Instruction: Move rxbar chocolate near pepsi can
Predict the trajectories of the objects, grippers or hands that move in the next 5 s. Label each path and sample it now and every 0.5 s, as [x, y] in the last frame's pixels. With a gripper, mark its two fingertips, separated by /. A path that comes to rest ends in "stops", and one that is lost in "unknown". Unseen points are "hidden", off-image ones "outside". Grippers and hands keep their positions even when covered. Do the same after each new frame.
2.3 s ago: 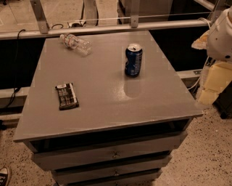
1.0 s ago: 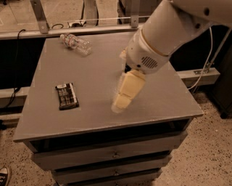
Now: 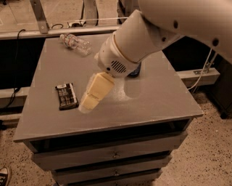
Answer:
black rxbar chocolate bar: [67, 97] [67, 97] [67, 97] [67, 97] [68, 98] [69, 101] [69, 102] [69, 102] [75, 99] [92, 81] [97, 76]
robot gripper with yellow fingers: [83, 110]/[96, 57] [63, 110]/[79, 62] [54, 112]/[72, 67] [51, 113]/[69, 72] [51, 110]/[66, 80] [52, 104]/[62, 88] [53, 102]/[59, 92] [53, 102]/[59, 92] [58, 100]/[64, 89] [74, 81]/[78, 67] [79, 75]/[83, 60]

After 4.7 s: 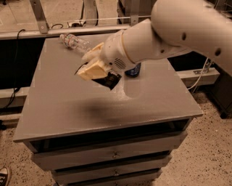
black rxbar chocolate bar: [98, 76] [99, 76] [104, 76] [119, 78] [127, 81] [126, 80] [126, 76] [126, 74] [125, 72] [124, 78] [122, 83]
robot gripper with yellow fingers: [79, 75]/[83, 60] [80, 75]/[84, 60] [86, 76]/[89, 61] [102, 80]/[102, 64] [113, 85]/[112, 68] [114, 84]/[111, 69] [115, 82]/[110, 69] [115, 81]/[109, 68] [115, 80]/[109, 66] [123, 80]/[112, 53] [130, 81]/[115, 40]

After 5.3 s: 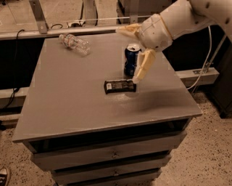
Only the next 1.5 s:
robot gripper with yellow fingers: [135, 81]/[117, 31] [146, 74]/[142, 14] [153, 71]/[156, 8] [157, 71]/[162, 8]

